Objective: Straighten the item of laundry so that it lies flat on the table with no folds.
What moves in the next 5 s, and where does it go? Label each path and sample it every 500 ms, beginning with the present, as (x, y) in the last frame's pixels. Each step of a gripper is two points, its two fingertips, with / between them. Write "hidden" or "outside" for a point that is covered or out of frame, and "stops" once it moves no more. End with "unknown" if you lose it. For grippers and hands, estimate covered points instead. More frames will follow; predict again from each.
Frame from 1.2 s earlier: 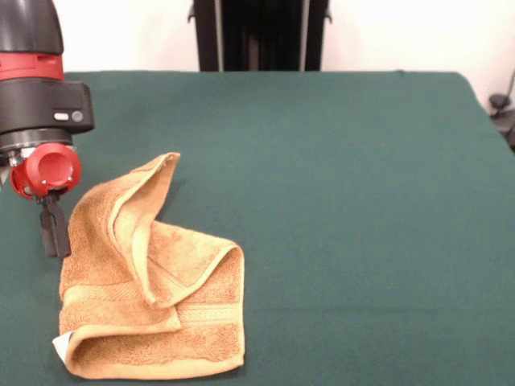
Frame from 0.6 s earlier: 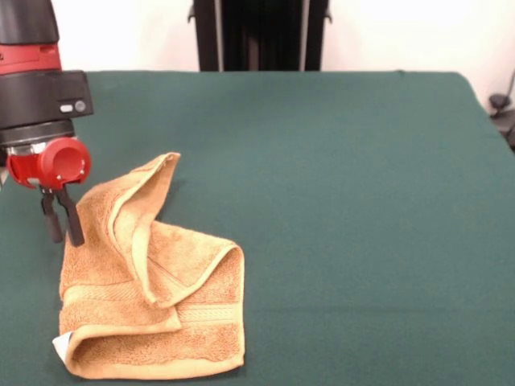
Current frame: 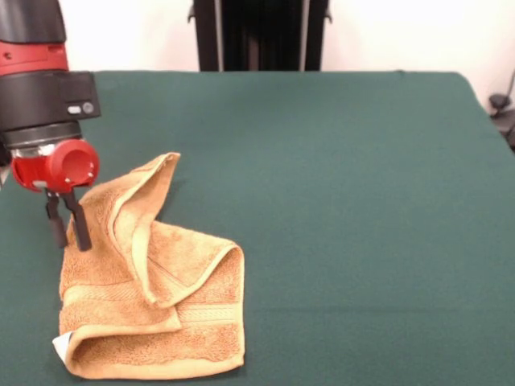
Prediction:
gripper: (83, 251)/(66, 248) (126, 272)/(105, 270) (142, 274)/(119, 272) (105, 271)/(86, 268) (99, 274)/(78, 269) (115, 265)/(92, 262) (142, 232)/(120, 233) (172, 218)/(148, 223) (173, 215)/(149, 220) (146, 246)/(123, 246) (91, 311)/(70, 307)

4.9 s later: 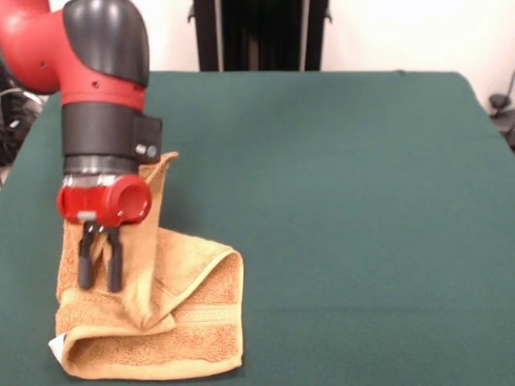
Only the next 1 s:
gripper: (109, 290)/(88, 287) (77, 326)/(57, 320) (80, 321)/(60, 315)

